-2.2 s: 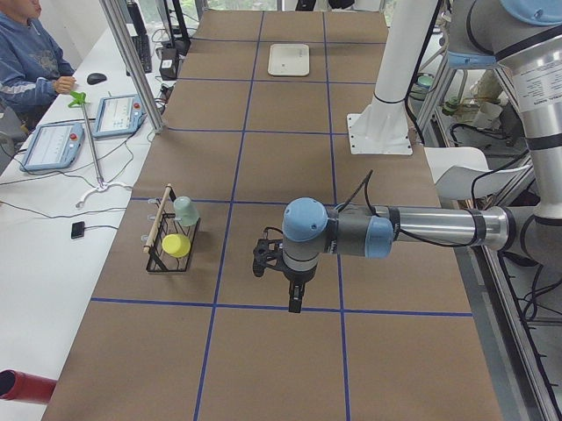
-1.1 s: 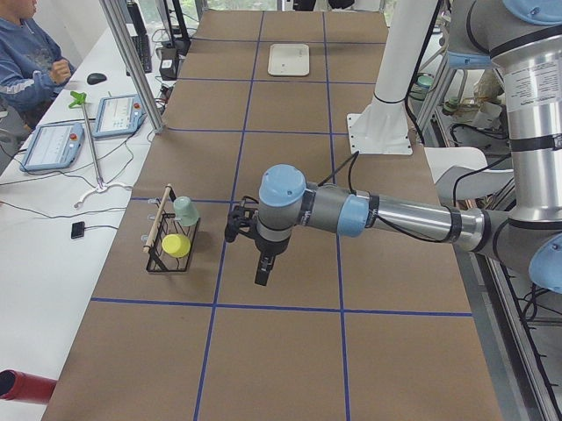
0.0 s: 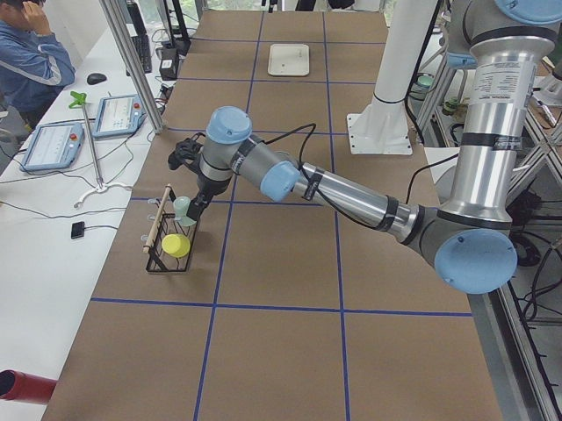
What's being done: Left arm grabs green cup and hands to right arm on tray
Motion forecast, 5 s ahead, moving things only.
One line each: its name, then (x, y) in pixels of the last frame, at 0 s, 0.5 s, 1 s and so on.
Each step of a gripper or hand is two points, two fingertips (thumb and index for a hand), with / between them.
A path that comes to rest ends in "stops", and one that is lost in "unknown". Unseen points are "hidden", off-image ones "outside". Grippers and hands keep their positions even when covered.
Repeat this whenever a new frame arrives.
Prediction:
pale green cup: (186, 211) (186, 211) (186, 211) (186, 211) (186, 211) (186, 211) (186, 211) (185, 204) (184, 194) (187, 180) (198, 158)
robot's left gripper: (195, 218)/(212, 195) (181, 201)/(196, 180) (174, 201)/(188, 182) (172, 210)/(185, 193) (173, 212)/(186, 194) (174, 214)/(188, 197) (176, 215)/(188, 198) (179, 215)/(188, 203) (178, 204)/(187, 192) (176, 183)/(185, 170) (182, 167)/(191, 154)
robot's right gripper: (269, 15)/(263, 9) (264, 29)/(259, 23) (262, 38)/(257, 32) (261, 40)/(256, 34) stops

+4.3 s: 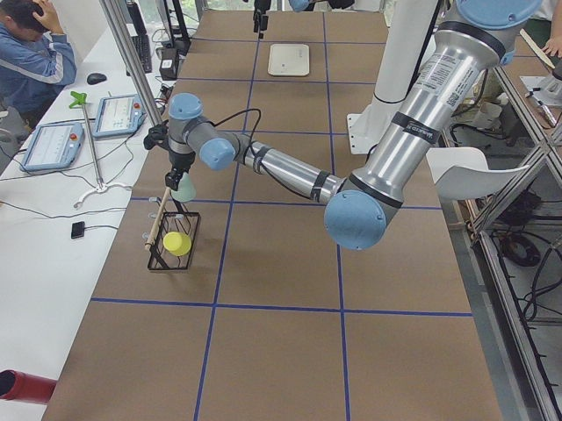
pale green cup: (183, 188) (195, 165) (207, 143) (215, 127) hidden hidden hidden hidden hidden hidden hidden
human hand on the right: (34, 15)/(34, 2) (34, 15)/(33, 2) (33, 15)/(32, 2) (32, 15)/(31, 3) (32, 16)/(30, 3) (31, 16)/(30, 3) (31, 15)/(29, 3) (28, 17)/(26, 6) (24, 20)/(22, 11) (20, 22)/(18, 16) (19, 23)/(17, 18)
robot's left gripper: (175, 191)/(185, 178) (180, 171)/(189, 158) (195, 153)/(201, 139) (219, 122)/(223, 106) (249, 83)/(252, 65) (270, 64)/(272, 44) (284, 49)/(287, 28) (290, 31)/(291, 10) (291, 33)/(292, 12) stops
robot's right gripper: (260, 40)/(255, 35) (260, 41)/(255, 36) (259, 53)/(255, 48) (262, 44)/(257, 49) (268, 32)/(262, 43) (282, 18)/(274, 37) (299, 1)/(290, 26) (303, 0)/(295, 25) stops

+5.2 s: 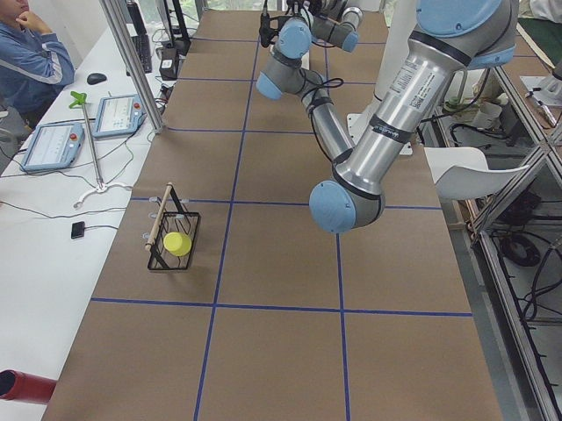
pale green cup: hidden hidden hidden hidden hidden hidden hidden (264, 43) (270, 39) (276, 34) (283, 30)
human hand on the right: (19, 24)/(17, 18) (20, 23)/(17, 18) (20, 23)/(17, 18) (21, 19)/(20, 12) (23, 15)/(23, 5) (23, 17)/(23, 8) (24, 19)/(22, 11) (25, 21)/(22, 15) (23, 22)/(20, 16) (22, 23)/(18, 17) (20, 24)/(16, 18)
robot's left gripper: (295, 35)/(296, 13) (295, 35)/(296, 13) (296, 36)/(298, 10) (294, 41)/(297, 11) (293, 42)/(297, 12) (290, 46)/(293, 17) (277, 73)/(279, 46) (259, 110)/(262, 86) (235, 155)/(243, 133) (224, 225)/(239, 204) (233, 288)/(248, 261)
robot's right gripper: outside/(292, 20) (297, 3)/(293, 16) (295, 8)/(295, 11) (295, 8)/(295, 9) (286, 20)/(286, 21) (268, 33)/(268, 34) (258, 46)/(258, 46) (261, 45)/(261, 45) (272, 39)/(272, 39) (279, 38)/(279, 37) (283, 36)/(283, 36)

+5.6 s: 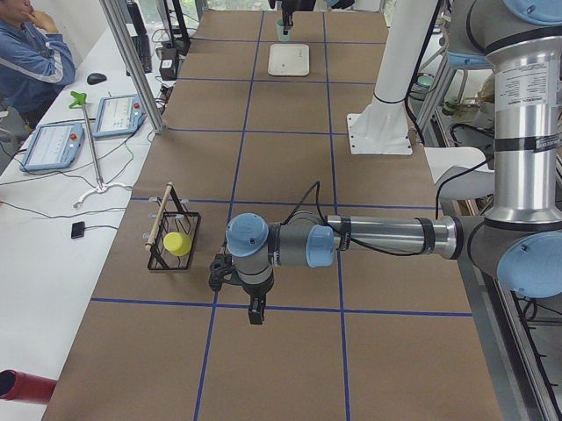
pale green cup: (284, 31) (283, 40) (283, 49) (284, 52) stops
human hand on the right: (30, 20)/(28, 13) (28, 19)/(24, 11) (26, 18)/(21, 10) (26, 17)/(23, 9) (27, 16)/(23, 7) (23, 14)/(21, 4) stops
robot's right gripper: (285, 36)/(284, 35) (282, 47)/(282, 46) (284, 54)/(284, 54) (285, 58)/(284, 55) (279, 48)/(276, 38) (279, 29)/(275, 21) (293, 19)/(289, 11) (297, 18)/(292, 9) (296, 17)/(292, 9) stops

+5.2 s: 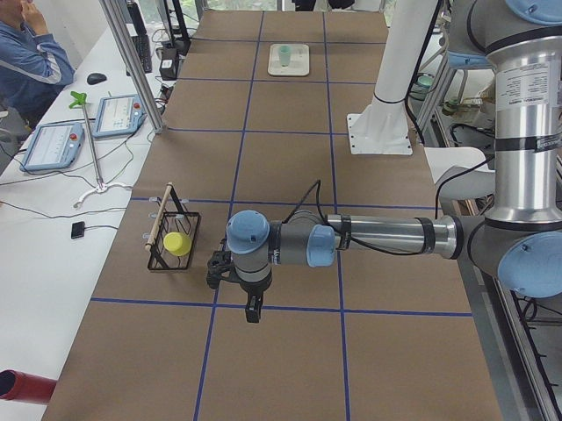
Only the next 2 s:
human hand on the right: (23, 14)/(22, 2) (31, 12)/(32, 2) (39, 11)/(43, 3) (43, 10)/(48, 3) (40, 10)/(44, 3)
robot's left gripper: (256, 317)/(262, 285) (254, 313)/(261, 281) (258, 315)/(263, 283) (271, 316)/(276, 284) (273, 317)/(277, 285)

